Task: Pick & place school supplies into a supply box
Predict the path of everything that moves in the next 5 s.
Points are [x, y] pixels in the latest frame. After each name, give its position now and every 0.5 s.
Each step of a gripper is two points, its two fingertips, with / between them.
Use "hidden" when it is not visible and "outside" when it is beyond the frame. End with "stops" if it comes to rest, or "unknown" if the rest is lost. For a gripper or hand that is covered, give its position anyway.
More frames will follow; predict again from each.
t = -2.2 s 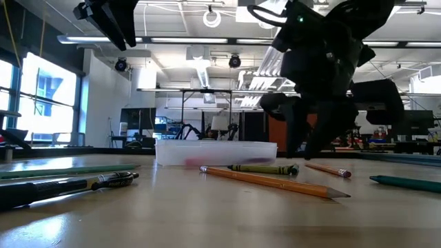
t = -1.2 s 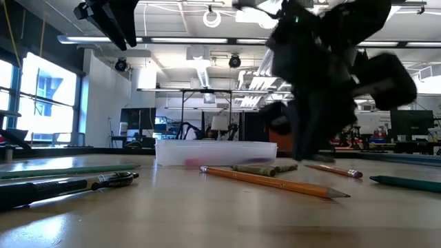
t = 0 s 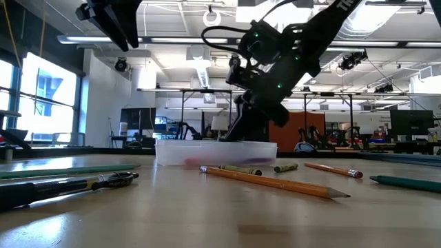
dark olive crayon: [233, 141] [233, 159] stops
olive green crayon: [286, 168] [286, 168] [286, 168] [286, 168] [281, 166] [270, 160] [248, 154] [226, 148] [227, 152] [227, 156] [227, 158]
robot's right gripper: [227, 140]/[227, 140] [229, 140]/[227, 137] [265, 144]/[257, 140] [288, 161]/[279, 157] [288, 175]/[279, 172] [263, 159]/[261, 158] [211, 123]/[211, 123] [218, 140]/[217, 136] [263, 109]/[255, 106] [336, 140]/[325, 140] [359, 149]/[340, 147]

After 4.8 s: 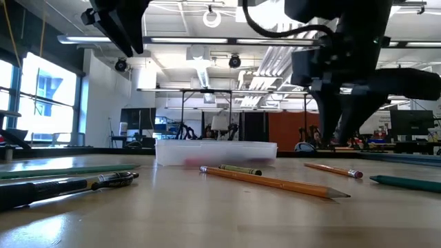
orange pencil with red eraser: [333, 170] [333, 170] [337, 170] [354, 171] [367, 172] [284, 122] [232, 121] [226, 140] [224, 158] stops
robot's left gripper: [132, 56]/[142, 52] [130, 58]/[140, 54] [133, 57]/[143, 52] [137, 56]/[148, 50] [137, 56]/[148, 50] [137, 56]/[147, 50] [139, 55]/[149, 50] [141, 55]/[151, 50] stops
robot's right gripper: [340, 144]/[328, 139] [355, 147]/[335, 145] [368, 169]/[353, 167] [366, 191]/[351, 187] [345, 188]/[344, 188] [243, 106]/[243, 106] [192, 97]/[192, 97] [186, 129]/[185, 128] [176, 113]/[174, 106] [247, 118]/[241, 112] [369, 138]/[346, 138]

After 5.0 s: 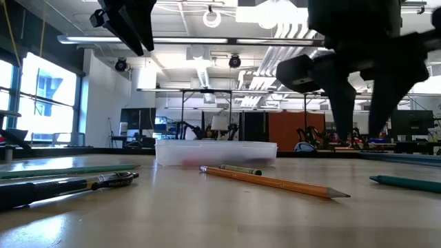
thin gray pencil: hidden hidden hidden hidden hidden hidden hidden [436, 152] [296, 110] [225, 102] [223, 124]
teal crayon: [409, 183] [409, 183] [409, 183] [409, 183] [409, 183] [409, 183] [409, 183] [392, 184] [353, 184] [330, 184] [320, 183]
robot's left gripper: [142, 54]/[153, 49] [142, 54]/[153, 49] [146, 53]/[157, 47] [150, 51]/[162, 45] [155, 49]/[167, 41] stops
robot's right gripper: [369, 138]/[346, 138] outside/[425, 184] outside outside outside outside outside outside [269, 73]/[269, 73] [193, 130]/[193, 130] [198, 144]/[197, 141]

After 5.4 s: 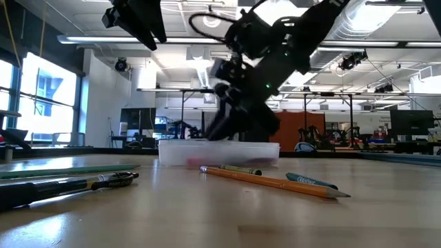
dark olive crayon: [236, 159] [236, 159] [236, 159] [236, 159] [237, 159] [240, 159] [245, 159] stops
olive green crayon: [230, 158] [230, 158] [230, 158] [230, 158] [232, 158] [235, 158] [240, 159] stops
orange pencil with red eraser: [227, 158] [227, 158] [227, 158] [227, 158] [228, 158] [231, 158] [237, 158] stops
thin gray pencil: [222, 142] [222, 143] [222, 143] [222, 145] [223, 147] [224, 150] [227, 156] stops
translucent plastic supply box: [219, 153] [219, 153] [219, 153] [219, 153] [221, 153] [224, 153] [229, 153] stops
robot's left gripper: [156, 49]/[165, 40] [156, 49]/[166, 40] [157, 48]/[167, 38] [157, 48]/[167, 38] [157, 48]/[167, 37] [157, 48]/[167, 38] [157, 48]/[167, 38] [157, 47]/[167, 37] [134, 54]/[145, 38] [58, 117]/[72, 114] [80, 166]/[91, 175]
robot's right gripper: [210, 140]/[208, 137] [191, 116]/[190, 114] [188, 134]/[188, 132] [195, 143]/[194, 141] [205, 153]/[205, 153] [209, 154]/[209, 153] [225, 147]/[224, 145] [220, 125]/[220, 123] [250, 59]/[249, 59] [263, 54]/[262, 54] [268, 58]/[267, 58]

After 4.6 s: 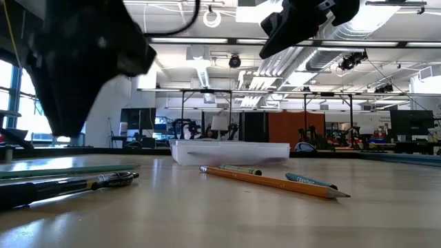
green colored pencil: [68, 171] [69, 171] [81, 173] [100, 175] [105, 177] stops
robot's left gripper: [63, 133]/[77, 135] [77, 173]/[86, 182] [90, 183]/[92, 185] [135, 118]/[136, 118] [102, 99]/[103, 96] [79, 55]/[80, 55] [79, 55]/[81, 55] [91, 55]/[94, 54] [94, 55]/[97, 53] stops
robot's right gripper: [264, 55]/[263, 55] [269, 59]/[268, 59] [275, 64]/[274, 64] [275, 64]/[275, 64] [283, 67]/[283, 67] [254, 51]/[254, 51] [248, 112]/[248, 112] [241, 106]/[241, 106] [267, 109]/[265, 109] [329, 97]/[298, 99] [319, 172]/[287, 166]

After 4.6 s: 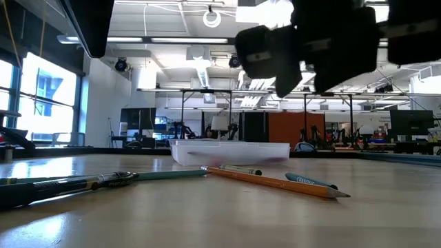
yellow-green crayon: [240, 170] [240, 170] [240, 170] [240, 170] [240, 170] [240, 170] [240, 170] [240, 170] [242, 170] [246, 170] [247, 156]
teal crayon: [311, 183] [311, 183] [310, 183] [290, 170] [265, 155] [241, 139] [240, 154] [241, 158] stops
sharpened orange pencil: [275, 182] [275, 182] [275, 182] [270, 183] [263, 184] [256, 184] [255, 185] [255, 185] [256, 185] [258, 185] [260, 185]
robot's left gripper: [96, 55]/[98, 54] [97, 55]/[99, 54] [98, 55]/[101, 54] [102, 56]/[105, 55] [110, 56]/[114, 55] [125, 55]/[128, 55] [125, 55]/[128, 54] [128, 55]/[131, 54] [132, 54]/[136, 52] stops
robot's right gripper: [315, 90]/[285, 92] [318, 179]/[286, 172] [321, 200]/[291, 193] [329, 211]/[325, 210] [271, 129]/[268, 128] [228, 123]/[228, 123] [230, 129]/[224, 125] [235, 129]/[235, 127] [238, 146]/[240, 144] [241, 175]/[243, 170] [249, 179]/[249, 178]

